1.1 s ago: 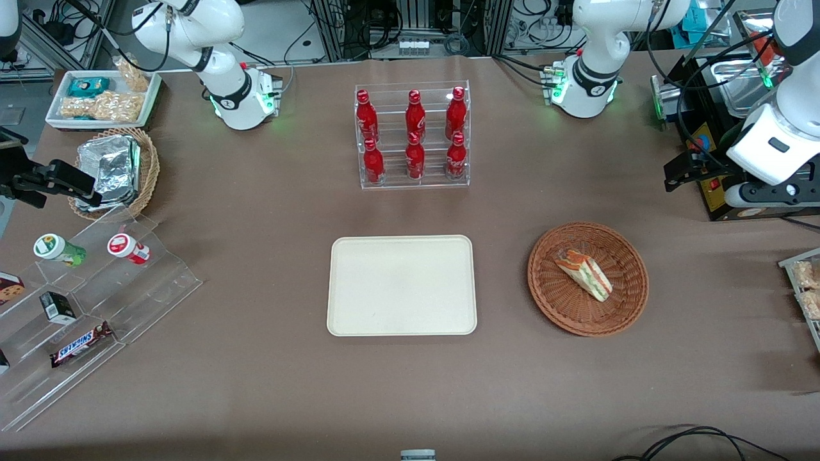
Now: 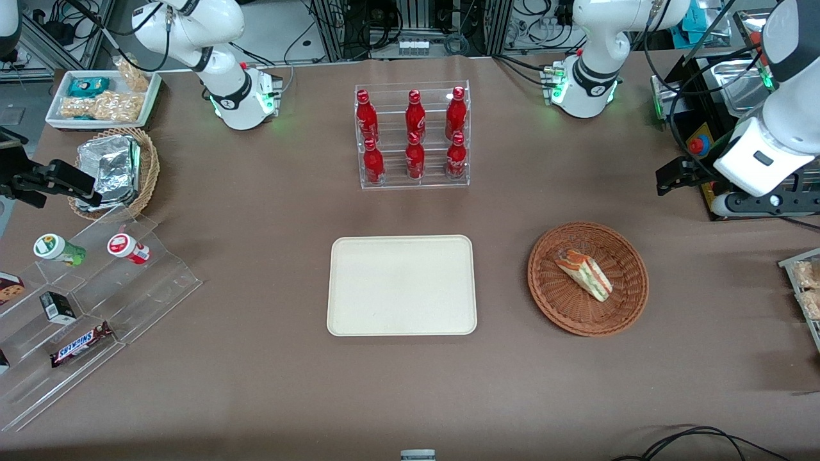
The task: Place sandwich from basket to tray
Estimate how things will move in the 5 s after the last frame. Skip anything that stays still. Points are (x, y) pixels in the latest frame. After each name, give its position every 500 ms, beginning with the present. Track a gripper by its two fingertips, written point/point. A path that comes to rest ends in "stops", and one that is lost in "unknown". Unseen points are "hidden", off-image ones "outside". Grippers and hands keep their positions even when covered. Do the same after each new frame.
wrapped triangular sandwich: (584, 274) (584, 274) (584, 274) (584, 274) (586, 270) (578, 265) (524, 266) (451, 287) (415, 286) (401, 286) (400, 287)
gripper: (660, 191)/(711, 190) (620, 222)/(664, 217) (582, 257)/(612, 238) (583, 274)/(598, 243) (577, 274)/(586, 255) (590, 260)/(594, 253) (518, 252)/(522, 248) (442, 270)/(448, 269) (405, 271)/(410, 270) (399, 271)/(404, 270) (389, 271)/(409, 268)

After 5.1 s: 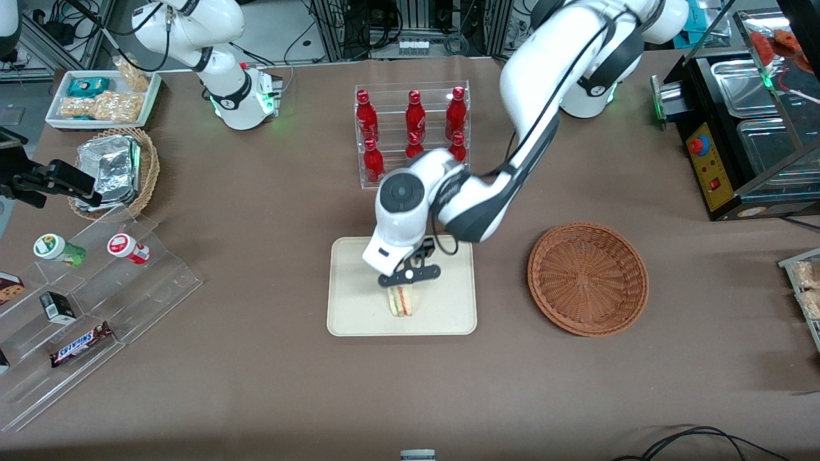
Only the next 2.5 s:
gripper: (389, 266)/(415, 261) (442, 230)/(486, 216) (536, 233)/(580, 218) (621, 208)/(668, 198) (669, 192)/(720, 185) (676, 195)/(730, 193)

